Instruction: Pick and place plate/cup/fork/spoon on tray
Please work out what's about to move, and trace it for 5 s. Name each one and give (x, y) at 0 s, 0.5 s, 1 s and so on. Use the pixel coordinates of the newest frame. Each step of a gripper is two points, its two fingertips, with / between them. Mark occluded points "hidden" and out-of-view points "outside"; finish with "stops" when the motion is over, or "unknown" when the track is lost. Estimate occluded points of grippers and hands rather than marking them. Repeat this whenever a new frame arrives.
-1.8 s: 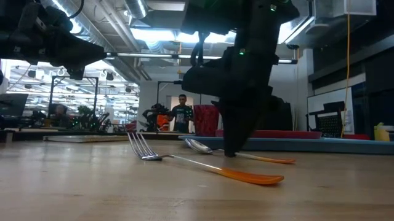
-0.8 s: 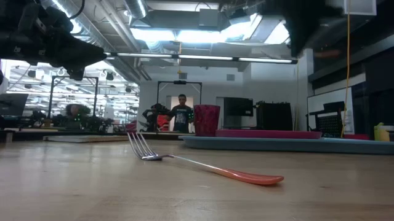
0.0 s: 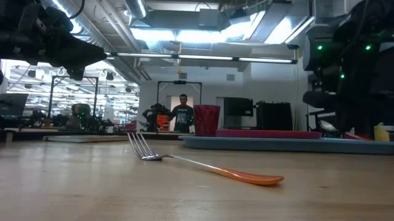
spoon with orange handle: (344, 132) (335, 134) hidden hidden hidden hidden hidden hidden hidden hidden hidden
robot's right gripper: (345, 138)/(345, 138) (337, 142)/(339, 142) (338, 142)/(341, 142) (331, 137)/(335, 137) (262, 79)/(264, 81) outside (189, 11)/(191, 17) (175, 54)/(178, 59) (187, 93)/(191, 96) (193, 108)/(200, 113) (200, 107)/(208, 110)

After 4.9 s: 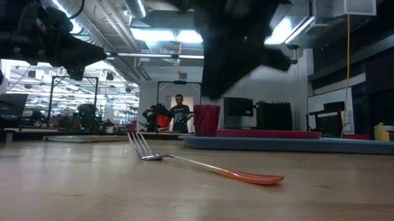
fork with orange handle: (206, 165) (206, 165) (207, 164) (211, 163) (219, 158) (247, 128) (287, 71) (313, 97) (339, 123) (327, 136) hidden
robot's right gripper: (199, 90)/(207, 93) (179, 111)/(188, 115) (166, 138)/(176, 141) (163, 157)/(173, 158) (186, 163)/(187, 163) (217, 123)/(217, 123) (272, 72)/(273, 72) (312, 104)/(313, 104) (333, 126)/(334, 126) (325, 142)/(326, 143) (321, 151)/(322, 151)

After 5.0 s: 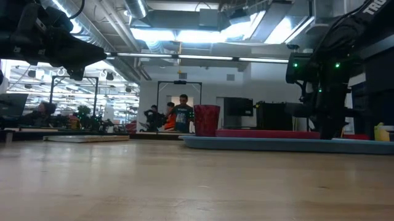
robot's right gripper: (321, 151)/(322, 151) (318, 152)/(322, 152) (318, 146)/(323, 146) (296, 109)/(300, 110) (282, 38)/(281, 41) (303, 45)/(301, 48) (313, 44)/(309, 48) (319, 52)/(315, 55) (322, 51)/(318, 54) stops

